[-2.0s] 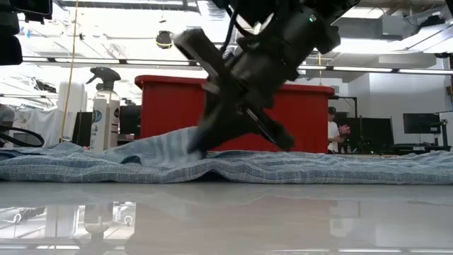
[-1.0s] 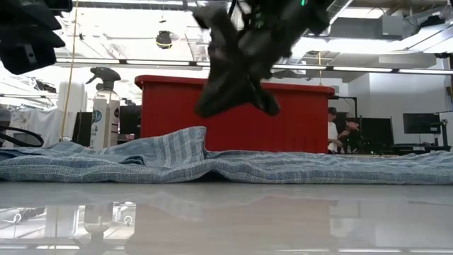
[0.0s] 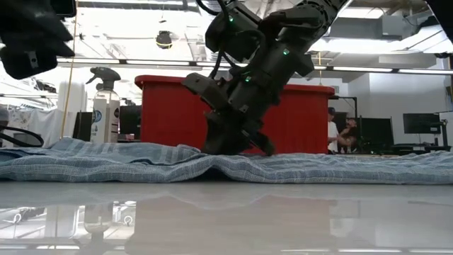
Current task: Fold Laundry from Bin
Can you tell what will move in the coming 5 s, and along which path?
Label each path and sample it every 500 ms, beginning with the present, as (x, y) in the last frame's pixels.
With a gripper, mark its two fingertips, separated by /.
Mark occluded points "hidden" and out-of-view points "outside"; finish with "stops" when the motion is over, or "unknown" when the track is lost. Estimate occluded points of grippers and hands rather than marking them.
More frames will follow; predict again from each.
blue striped cloth: (219, 165) (219, 165) (219, 164) (219, 164) (215, 165) (207, 167) stops
left gripper: (73, 38)/(75, 55) (72, 132)/(76, 127) (67, 156)/(72, 153) (63, 159)/(69, 157) (51, 159)/(57, 156) outside outside (60, 6)/(55, 10) outside (292, 8)/(294, 0) (317, 21)/(323, 3)
right gripper: (201, 155)/(208, 158) (201, 155)/(208, 158) (192, 157)/(198, 160) (226, 97)/(231, 102) (344, 32)/(368, 33) (388, 84)/(411, 83) (425, 102)/(443, 101) (445, 130)/(452, 129) (443, 147)/(452, 147) (445, 138)/(452, 138) (444, 134)/(447, 135)

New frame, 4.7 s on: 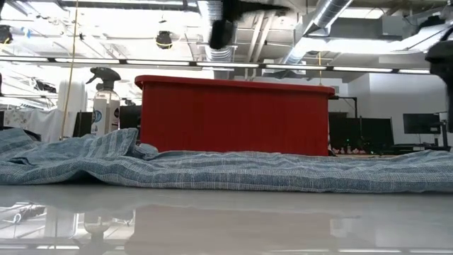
blue striped cloth: (205, 167) (205, 167) (205, 167) (206, 167) (208, 167) (211, 167) (215, 167) (219, 167) (223, 166) (226, 166) (228, 165)
left gripper: (292, 8)/(294, 0) (333, 30)/(342, 4) (358, 43)/(371, 7) (355, 47)/(368, 13) (352, 50)/(365, 17) (353, 47)/(366, 13) (347, 42)/(357, 13) (331, 34)/(336, 17) (313, 60)/(317, 52) (306, 120)/(311, 114) (307, 151)/(312, 147)
right gripper: (452, 132)/(452, 132) (438, 136)/(443, 137) (428, 147)/(436, 149) (429, 159)/(439, 160) (435, 163)/(446, 163) (442, 164)/(450, 165) (444, 162)/(450, 163) (438, 156)/(444, 156) (429, 146)/(435, 146) (422, 137)/(428, 137) (422, 134)/(428, 134)

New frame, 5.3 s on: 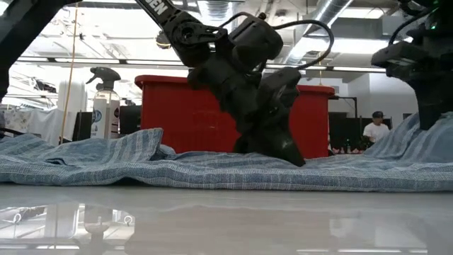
blue striped cloth: (231, 165) (246, 164) (253, 162) (259, 161) (258, 159) (249, 159) (240, 158) (230, 157) (225, 157) (222, 157) (219, 157)
left gripper: (301, 166)/(306, 163) (332, 167)/(338, 164) (341, 166)/(346, 163) outside outside outside outside outside outside outside outside
right gripper: (421, 130)/(427, 130) (405, 107)/(411, 106) (397, 101)/(403, 100) (377, 88)/(383, 88) (321, 81)/(327, 82) (260, 84)/(267, 86) (242, 92)/(248, 93) (223, 99)/(229, 100) (242, 107)/(250, 108) (271, 116)/(281, 116) (300, 124)/(311, 125)

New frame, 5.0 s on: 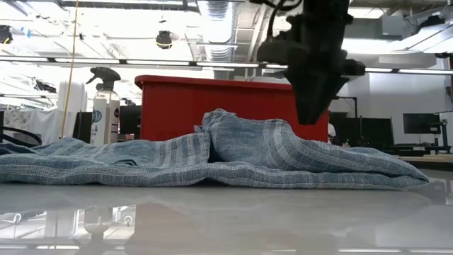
blue striped cloth: (219, 157) (218, 156) (214, 155) (211, 155) (210, 155) (209, 156) (209, 159) (211, 162) stops
left gripper: outside outside outside outside outside outside outside outside (198, 10)/(202, 5) (201, 50)/(205, 45) (200, 116)/(204, 111)
right gripper: (300, 124)/(311, 125) (262, 117)/(270, 118) (236, 97)/(243, 99) (283, 127)/(288, 129) (232, 123)/(238, 125) (184, 109)/(190, 112) (163, 119)/(170, 124) (173, 90)/(179, 95) (204, 64)/(210, 70) (202, 83)/(207, 90) (177, 123)/(183, 129)

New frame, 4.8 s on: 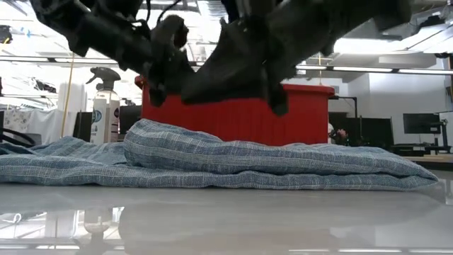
blue striped cloth: (212, 161) (214, 167) (214, 167) (214, 167) (214, 167) (218, 167) stops
left gripper: (204, 91)/(207, 86) (194, 153)/(199, 149) (202, 145)/(207, 140) (207, 152)/(212, 147) (211, 154)/(215, 150) (201, 105)/(205, 101) (185, 50)/(188, 45) (192, 44)/(195, 39) (211, 99)/(216, 92) (199, 141)/(205, 135) (180, 158)/(186, 152)
right gripper: (181, 96)/(185, 103) (171, 163)/(180, 167) (171, 163)/(180, 167) (171, 163)/(180, 167) (172, 163)/(181, 167) (174, 150)/(182, 156) (204, 91)/(210, 98) (268, 91)/(275, 100) (315, 137)/(323, 144) (322, 137)/(329, 142) (318, 103)/(325, 113)

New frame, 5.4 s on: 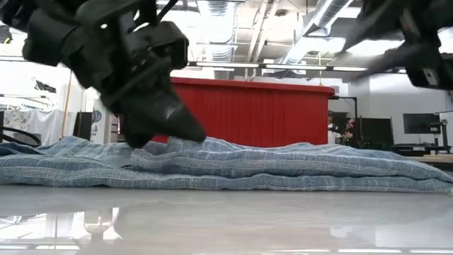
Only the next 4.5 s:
blue striped cloth: (220, 167) (220, 167) (220, 167) (222, 168) (225, 168) (237, 168) (255, 166) (264, 164) (276, 159) (304, 146)
left gripper: (201, 142)/(206, 135) (220, 31)/(222, 19) (207, 54)/(210, 35) (195, 109)/(202, 99) (185, 154)/(194, 151) (183, 151)/(192, 148) (183, 114)/(189, 111) (176, 133)/(183, 129) (174, 159)/(182, 155) (193, 160)/(200, 156)
right gripper: (338, 54)/(353, 79) (335, 104)/(358, 119) (319, 141)/(354, 151) (322, 149)/(343, 154) (329, 155)/(339, 156) (353, 150)/(364, 151) (387, 131)/(394, 132) (393, 120)/(399, 121) (387, 106)/(393, 106) (358, 74)/(365, 74)

